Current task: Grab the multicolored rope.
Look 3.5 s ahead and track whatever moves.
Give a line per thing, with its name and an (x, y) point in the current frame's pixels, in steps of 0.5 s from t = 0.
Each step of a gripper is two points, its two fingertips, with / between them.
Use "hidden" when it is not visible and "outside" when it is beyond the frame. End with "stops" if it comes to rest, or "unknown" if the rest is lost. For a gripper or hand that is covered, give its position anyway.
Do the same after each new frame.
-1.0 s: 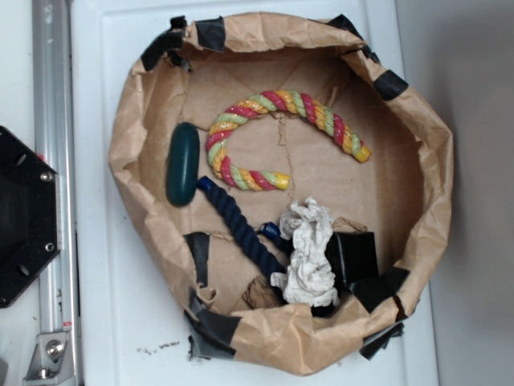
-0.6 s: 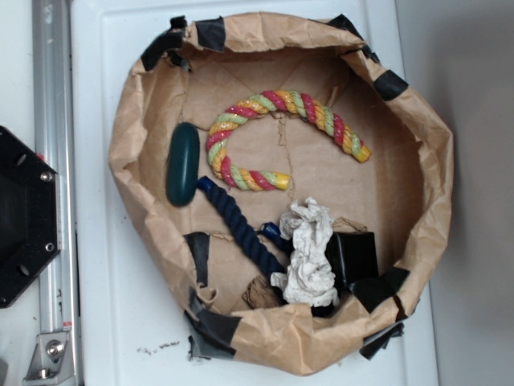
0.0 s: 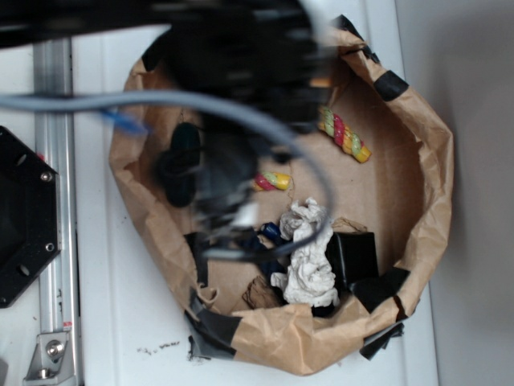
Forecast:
multicolored rope: (275, 135) (275, 135) (275, 135) (275, 135) (275, 135) (273, 135) (267, 132) (260, 129)
robot's right gripper: (251, 111)/(241, 212) (319, 99)/(290, 173) (330, 67)/(301, 139) (327, 63)/(304, 133) (333, 76)/(332, 137) (329, 88)/(331, 124) (326, 87)/(329, 122) (293, 79)/(310, 120)

